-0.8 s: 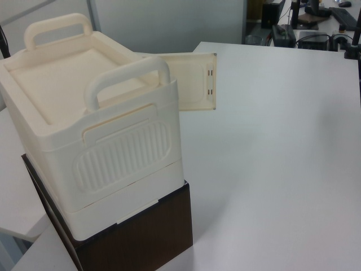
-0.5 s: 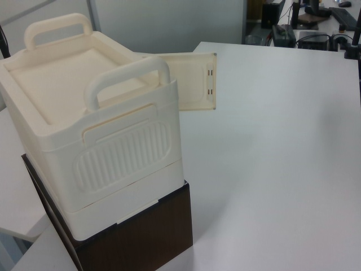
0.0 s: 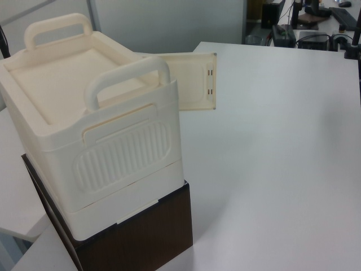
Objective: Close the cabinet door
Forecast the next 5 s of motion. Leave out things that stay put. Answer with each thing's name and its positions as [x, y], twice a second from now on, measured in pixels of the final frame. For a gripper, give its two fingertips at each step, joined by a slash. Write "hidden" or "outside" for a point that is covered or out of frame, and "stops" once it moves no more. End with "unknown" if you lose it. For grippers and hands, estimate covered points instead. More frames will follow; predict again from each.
cream plastic cabinet door: [180, 82] [180, 82] [180, 82] [180, 82] [180, 82] [180, 82] [180, 82] [180, 81] [173, 92] [166, 100] [161, 102]
gripper: [310, 2]/[300, 9] [309, 2]/[299, 9] [306, 6]/[299, 13] [299, 15]/[296, 17] [275, 30]/[275, 31] [250, 40]/[249, 40] [223, 56]/[222, 56] [199, 74]/[198, 74] [192, 104]/[191, 105] [190, 130]/[189, 131] [175, 131]/[174, 132]

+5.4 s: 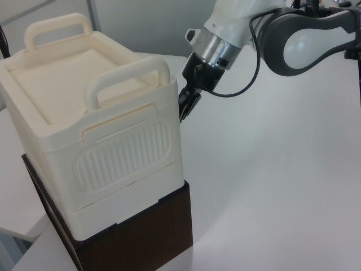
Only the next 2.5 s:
gripper: [170, 132]/[168, 132] [168, 132]/[167, 132] [209, 106]/[208, 107] [248, 66]/[242, 73] [261, 52]/[252, 63] [263, 42]/[256, 51]

